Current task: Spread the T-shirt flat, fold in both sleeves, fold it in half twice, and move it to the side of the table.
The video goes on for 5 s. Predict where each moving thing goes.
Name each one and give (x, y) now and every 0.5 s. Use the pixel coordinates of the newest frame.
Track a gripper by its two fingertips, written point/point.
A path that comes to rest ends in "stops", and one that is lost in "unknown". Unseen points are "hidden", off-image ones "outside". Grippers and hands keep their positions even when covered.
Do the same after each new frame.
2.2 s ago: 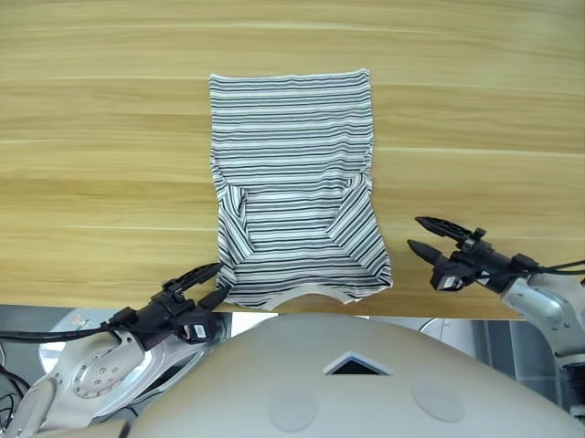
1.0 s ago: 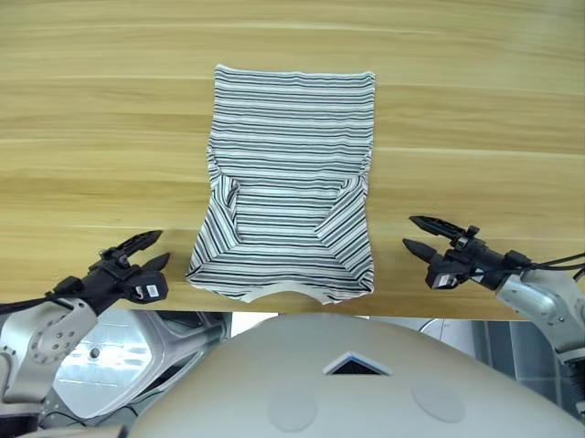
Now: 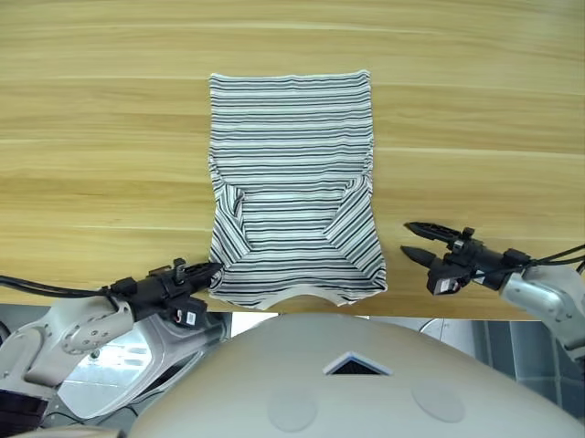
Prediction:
black and white striped T-shirt: (293, 189) (295, 191) (295, 191) (294, 186) (294, 171) (294, 153) (293, 143) (291, 138) (291, 136) (291, 130) (303, 151)
left gripper: (224, 265)/(220, 273) (228, 271)/(224, 276) (234, 272)/(229, 278) (236, 271)/(231, 277) (230, 223)/(229, 228) (223, 162)/(227, 167) (200, 130)/(216, 132) (165, 118)/(200, 115) (184, 59)/(230, 86) (207, 82)/(260, 106) (218, 162)/(275, 167)
right gripper: (403, 224)/(399, 246) (383, 253)/(385, 277) (370, 266)/(376, 287) (376, 254)/(380, 264) (377, 191)/(378, 199) (377, 114)/(374, 124) (383, 78)/(368, 87) (394, 69)/(362, 76) (401, 65)/(365, 79) (404, 72)/(372, 88) (395, 78)/(363, 92)

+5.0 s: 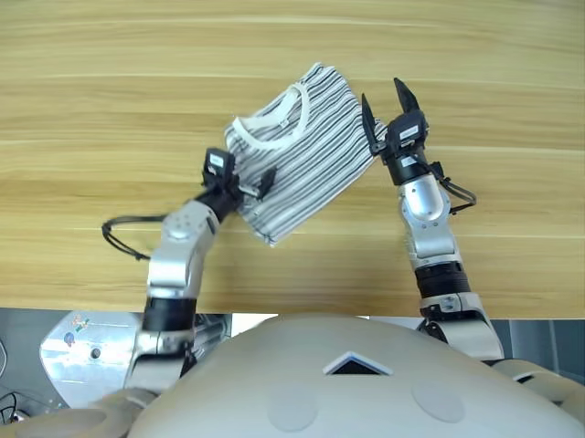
black and white striped T-shirt: (303, 151) (315, 177) (319, 187) (311, 178) (305, 172) (304, 172) (304, 173) (305, 176) (306, 179) (306, 180) (311, 189)
left gripper: (218, 162)/(275, 167) (250, 172)/(304, 207) (257, 138)/(312, 185) (198, 102)/(262, 140) (150, 103)/(212, 141) (191, 176)/(207, 216) (234, 193)/(237, 234) (263, 216)/(258, 249) (267, 240)/(262, 254) (267, 247)/(262, 253) (269, 257)/(264, 263)
right gripper: (395, 78)/(363, 92) (399, 104)/(369, 118) (425, 141)/(396, 156) (404, 120)/(377, 136) (416, 83)/(386, 102) (441, 157)/(423, 180) (392, 188)/(384, 212) (361, 212)/(360, 236) (359, 219)/(361, 244) (355, 216)/(358, 241) (359, 239)/(363, 252)

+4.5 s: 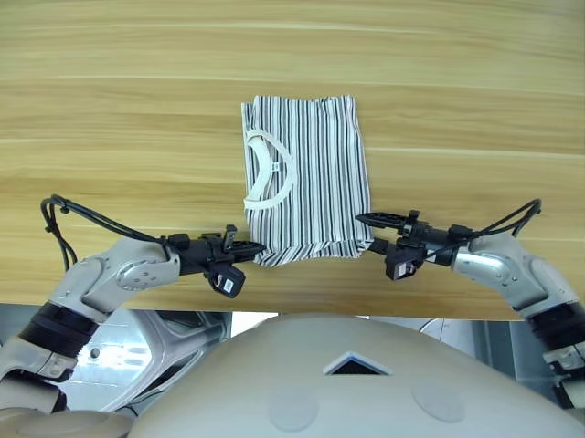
black and white striped T-shirt: (306, 180) (311, 189) (320, 200) (328, 195) (333, 167) (336, 158) (336, 158) (341, 148) (362, 134) (375, 127) (408, 131)
left gripper: (267, 247)/(262, 253) (269, 257)/(264, 263) (274, 259)/(271, 266) (276, 213)/(277, 220) (272, 145)/(280, 154) (244, 126)/(267, 138) (188, 107)/(227, 112) (166, 99)/(207, 90) (158, 99)/(198, 89) (154, 98)/(194, 87) (153, 81)/(196, 71)
right gripper: (355, 216)/(358, 241) (359, 239)/(363, 252) (365, 249)/(369, 257) (373, 215)/(375, 225) (382, 148)/(377, 162) (391, 90)/(372, 110) (373, 70)/(344, 95) (350, 95)/(323, 111) (395, 65)/(360, 69) (398, 78)/(360, 82) (398, 85)/(360, 89)

